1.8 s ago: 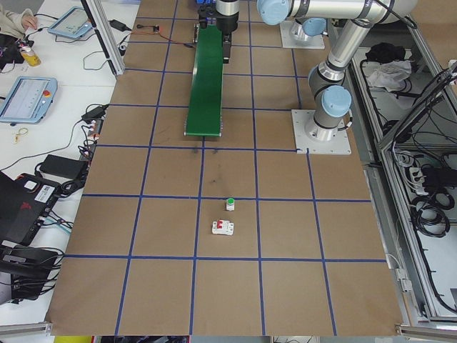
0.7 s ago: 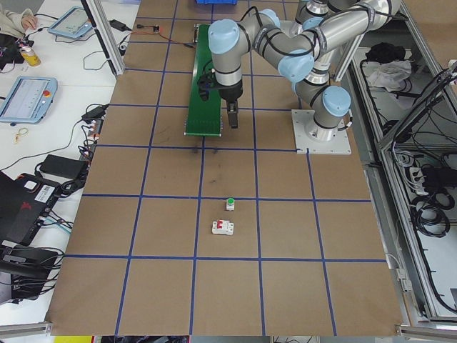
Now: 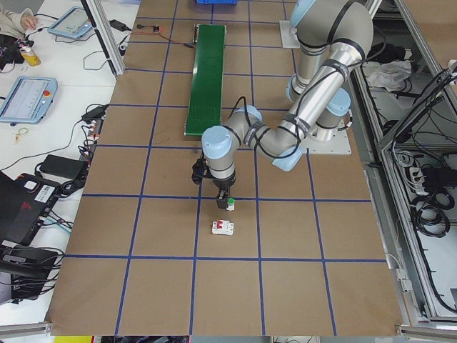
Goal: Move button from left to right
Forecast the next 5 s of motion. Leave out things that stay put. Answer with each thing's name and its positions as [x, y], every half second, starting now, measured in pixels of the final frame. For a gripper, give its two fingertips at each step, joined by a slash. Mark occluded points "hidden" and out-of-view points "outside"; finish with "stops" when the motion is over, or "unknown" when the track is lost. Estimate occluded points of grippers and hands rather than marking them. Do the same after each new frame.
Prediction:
white push button with green cap: [230, 204] [230, 204] [230, 204] [230, 204] [230, 204] [230, 204] [229, 199] [216, 158] [202, 115] stops
robot's left gripper: [226, 204]/[231, 183] [230, 212]/[234, 191] [235, 212]/[238, 192] [238, 215]/[240, 194] [236, 215]/[238, 196] [235, 208]/[235, 208] [236, 200]/[236, 200] [221, 153]/[221, 153] [206, 120]/[206, 120] [206, 121]/[206, 121] [207, 127]/[208, 122]

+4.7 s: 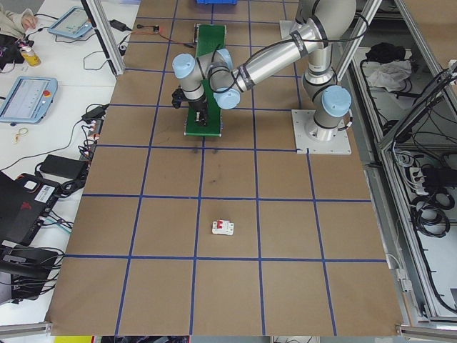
white push button with green cap: [202, 117] [203, 115] [203, 113] [204, 110] [204, 102] [205, 94] [206, 86] [207, 77] [207, 70] [208, 62] [209, 55]
robot's left gripper: [206, 123]/[206, 123] [206, 129]/[209, 120] [205, 130]/[209, 114] [218, 108]/[219, 92] [232, 92]/[231, 76] [235, 88]/[234, 72] [240, 82]/[238, 67] [246, 80]/[244, 64] [247, 81]/[245, 66] [250, 79]/[246, 64] [251, 78]/[247, 63]
robot's right gripper: outside outside outside outside outside [217, 7]/outside [209, 22]/[216, 17] [206, 34]/[214, 28] [206, 39]/[214, 33] [208, 42]/[217, 37] [207, 44]/[216, 39]

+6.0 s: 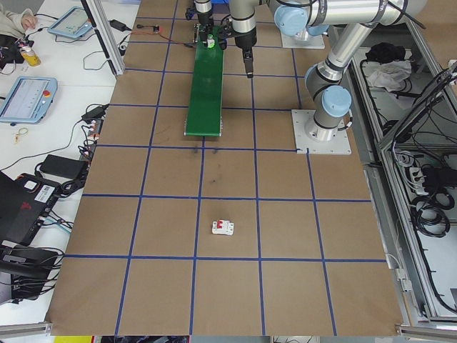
robot's right gripper: [208, 47]/[211, 42] [211, 41]/[212, 38] [207, 29]/[207, 27] outside outside outside outside outside outside outside outside

